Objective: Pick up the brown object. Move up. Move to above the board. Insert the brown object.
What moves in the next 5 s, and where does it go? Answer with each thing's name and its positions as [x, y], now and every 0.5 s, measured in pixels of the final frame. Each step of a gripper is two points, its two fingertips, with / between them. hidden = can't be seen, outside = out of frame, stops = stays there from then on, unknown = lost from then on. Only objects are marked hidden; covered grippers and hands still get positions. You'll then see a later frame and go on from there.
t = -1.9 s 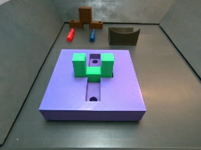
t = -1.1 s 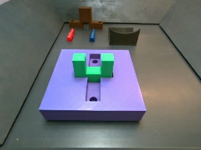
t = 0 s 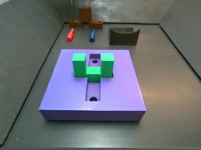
brown T-shaped block: [86, 18] [86, 18] [86, 18] [86, 18] [85, 18] [84, 18] [83, 15] [83, 12] [84, 6] [85, 0] hidden
gripper: [90, 5]/[73, 4] [93, 6]/[77, 4] [92, 8]/[76, 6] [93, 13]/[77, 11] [89, 15]/[80, 14] [88, 15]/[81, 15] [86, 14]/[79, 13] [86, 13]/[79, 12] [85, 3]/[77, 2] outside outside

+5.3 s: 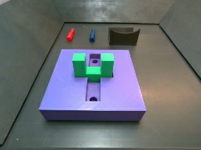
brown T-shaped block: hidden hidden hidden hidden [95, 3] [94, 11] [93, 20] [93, 30] [95, 44] [95, 50] [93, 54]
gripper: outside outside outside outside outside [95, 1]/outside [92, 10]/[85, 6] [88, 16]/[87, 11] [93, 34]/[92, 26] [94, 39]/[94, 30] [92, 44]/[93, 36]

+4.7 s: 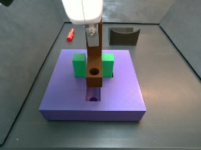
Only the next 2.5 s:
brown T-shaped block: [94, 50] [93, 56] [93, 61] [94, 67] [94, 70] [93, 70]
gripper: [93, 40]/[94, 31] [92, 46]/[93, 37] [92, 54]/[93, 45] [95, 60]/[96, 51] [93, 61]/[95, 52] [92, 65]/[93, 55]

